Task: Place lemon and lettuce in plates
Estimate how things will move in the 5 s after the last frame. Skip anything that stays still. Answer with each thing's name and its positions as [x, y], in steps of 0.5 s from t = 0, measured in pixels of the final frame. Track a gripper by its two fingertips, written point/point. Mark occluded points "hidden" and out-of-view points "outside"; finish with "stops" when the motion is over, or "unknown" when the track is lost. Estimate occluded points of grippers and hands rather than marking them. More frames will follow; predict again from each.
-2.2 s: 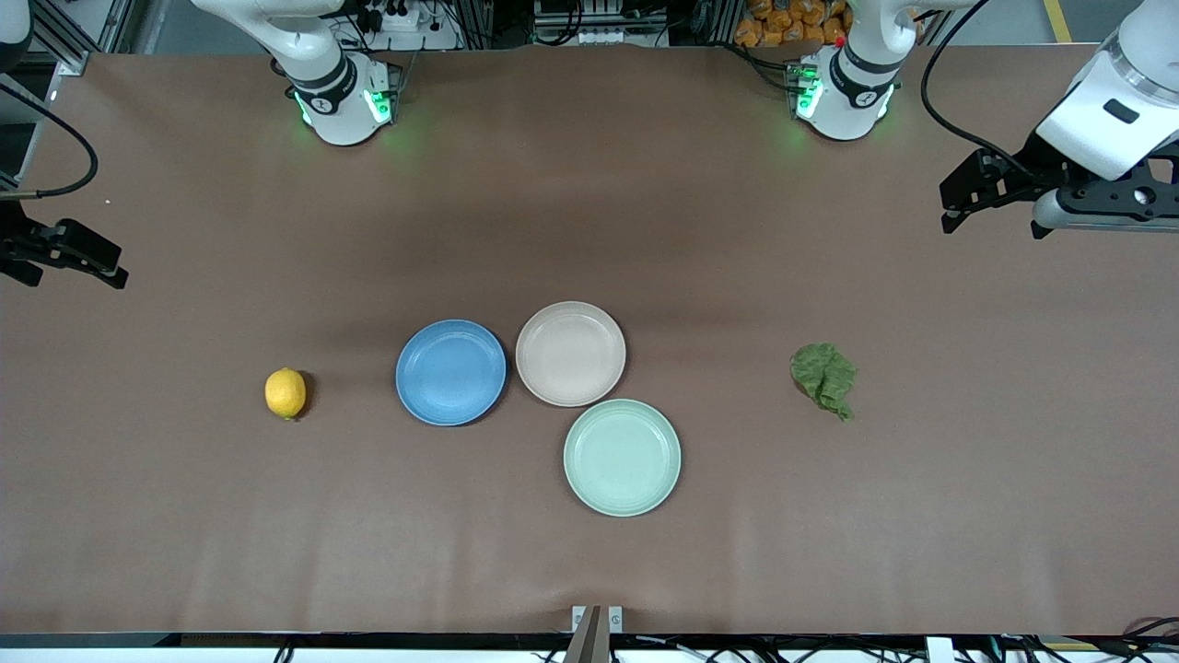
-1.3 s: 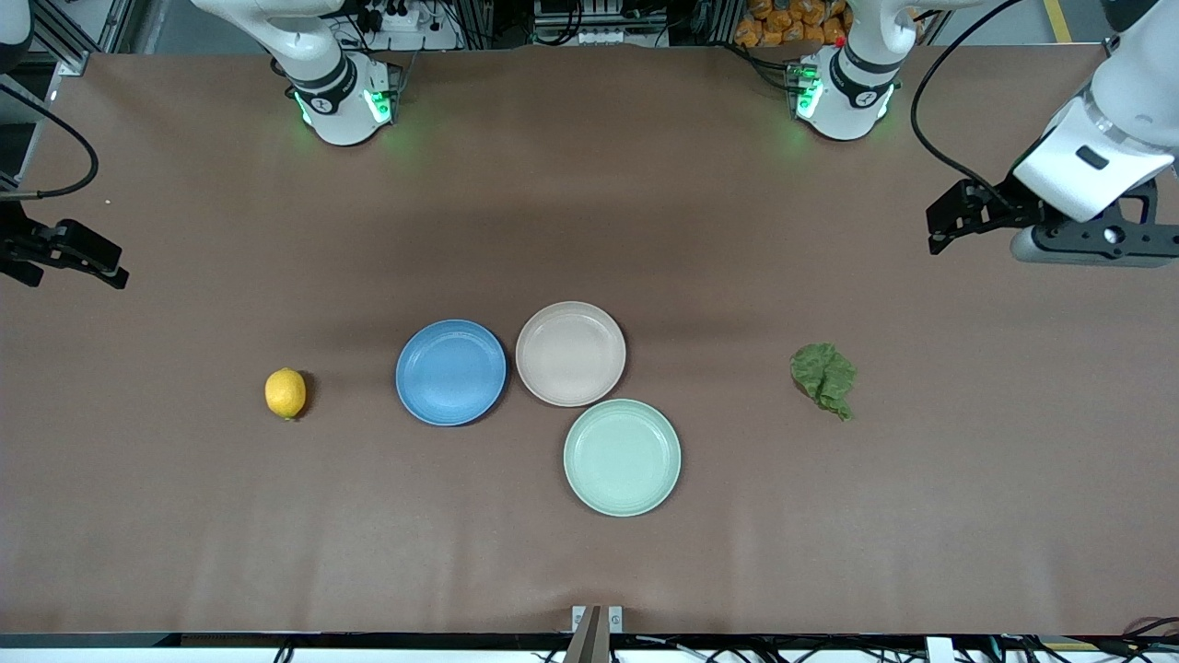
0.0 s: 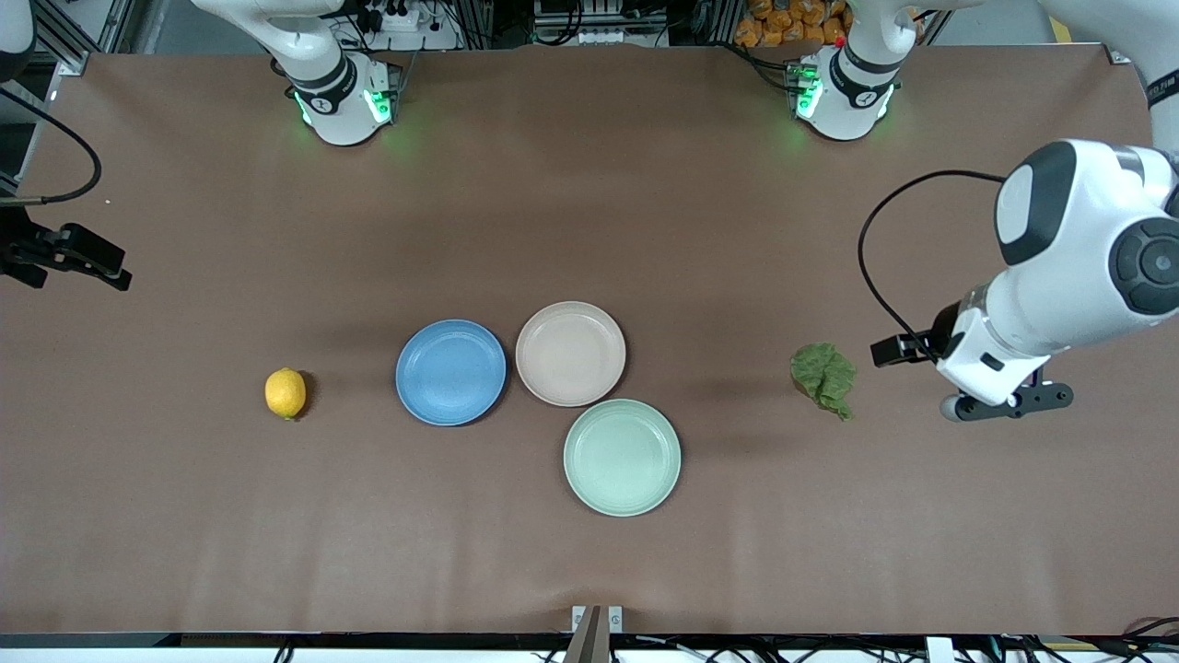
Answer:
green lettuce leaf: [823, 378] [823, 378] [823, 378] [823, 378] [823, 378] [823, 378] [823, 378] [822, 377] [818, 374] [810, 371] [776, 359]
robot's left gripper: [881, 360]/[944, 351] [876, 397]/[932, 377] [846, 412]/[895, 389] [822, 398]/[868, 380] [812, 388]/[858, 372] [808, 385]/[854, 371] [803, 386]/[848, 372] [807, 388]/[834, 380] [817, 387]/[819, 387] [810, 379]/[812, 378] [770, 367]/[772, 366]
robot's right gripper: [47, 281]/[125, 283] [72, 295]/[146, 296] [110, 329]/[178, 331] [150, 358]/[212, 360] [193, 375]/[250, 375] [228, 378]/[280, 378] [248, 381]/[297, 381] [263, 386]/[311, 385] [272, 387]/[318, 387] stops

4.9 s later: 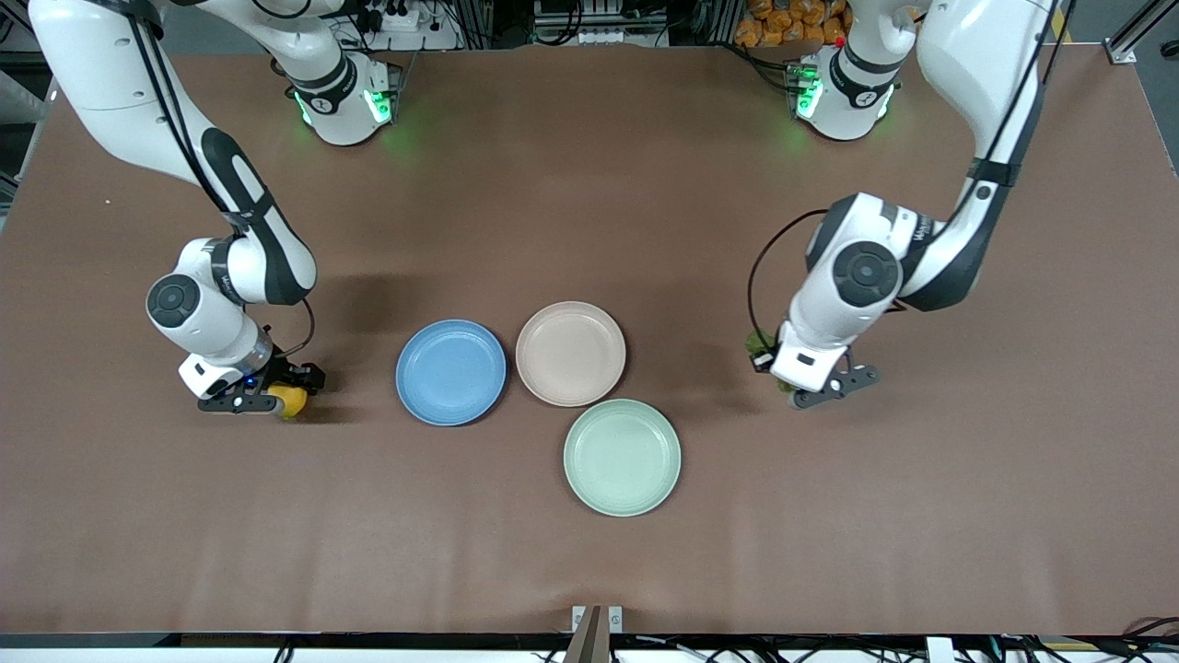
yellow lemon: [287, 394] [289, 396] [291, 399] [305, 404] [333, 405] [365, 398] [397, 389] [423, 381] [435, 379] stops
green lettuce leaf: [776, 359] hidden hidden [622, 337] [600, 334] [591, 337] [585, 342] stops
robot's left gripper: [776, 368]/[778, 368] [714, 351]/[715, 350] [658, 340]/[660, 339] [619, 333]/[621, 331] [590, 324]/[592, 323] [572, 333]/[601, 318] [599, 367]/[642, 340] [668, 386]/[714, 360] [723, 373]/[775, 352] [775, 370]/[831, 353] [811, 334]/[868, 322]
robot's right gripper: [279, 392]/[313, 391] [281, 393]/[310, 392] [283, 393]/[311, 393] [299, 398]/[328, 396] [322, 402]/[352, 399] [364, 388]/[393, 385] [403, 374]/[433, 372] [413, 373]/[442, 370] [431, 372]/[460, 370] [432, 374]/[461, 371] [417, 377]/[463, 374]

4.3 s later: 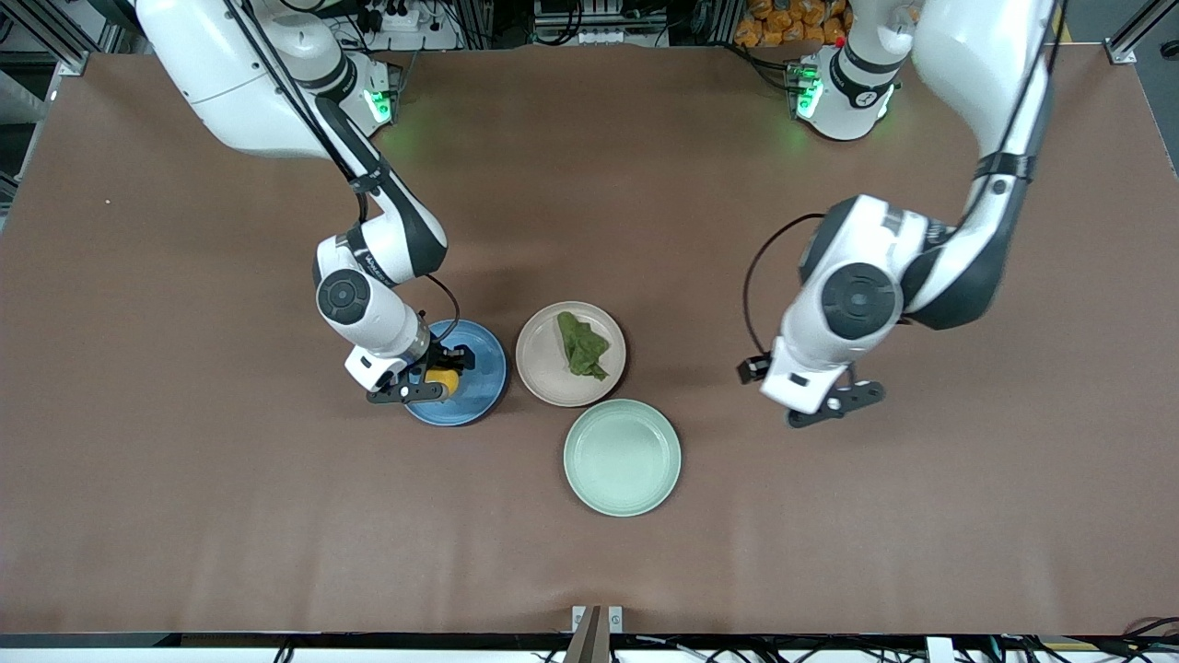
robot's left gripper: [758, 375]/[812, 356] [786, 353]/[843, 339] [835, 309]/[892, 298] [854, 288]/[914, 279] [883, 295]/[948, 285] [903, 277]/[973, 270] [918, 232]/[994, 228] [939, 214]/[1018, 218] [947, 216]/[1029, 222] stops
robot's right gripper: [433, 374]/[461, 371] [423, 374]/[463, 371] [410, 377]/[458, 375] [377, 382]/[430, 382] [275, 396]/[332, 399] [209, 395]/[268, 400] [150, 379]/[213, 384] [58, 331]/[131, 331] [60, 271]/[135, 271] [82, 279]/[156, 278] [77, 279]/[151, 279]

